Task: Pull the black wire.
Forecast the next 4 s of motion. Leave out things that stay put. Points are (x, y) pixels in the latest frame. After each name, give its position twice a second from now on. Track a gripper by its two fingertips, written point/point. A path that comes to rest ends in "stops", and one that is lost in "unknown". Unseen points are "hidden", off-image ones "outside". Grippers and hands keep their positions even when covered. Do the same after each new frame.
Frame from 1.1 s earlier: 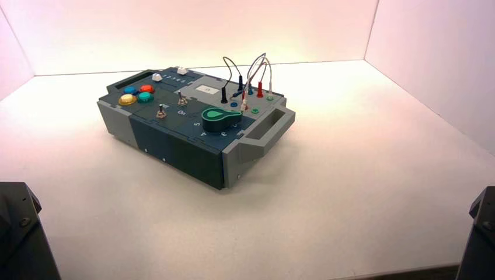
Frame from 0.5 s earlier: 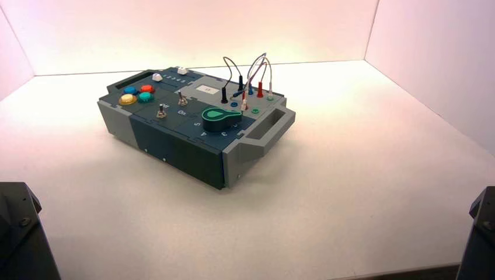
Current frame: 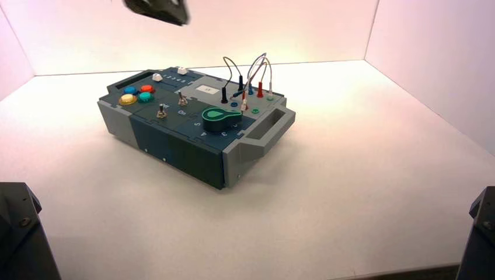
black wire plug: (224, 95) (224, 95) (224, 95) (224, 95) (224, 95) (225, 90) (228, 77) (228, 72) (227, 71)
robot's left gripper: (168, 15)/(180, 14) (185, 58)/(236, 63) (194, 80)/(241, 87) (205, 84)/(242, 91) (222, 86)/(232, 89) (225, 86)/(229, 87) (229, 63)/(233, 63) (228, 61)/(232, 62) unknown

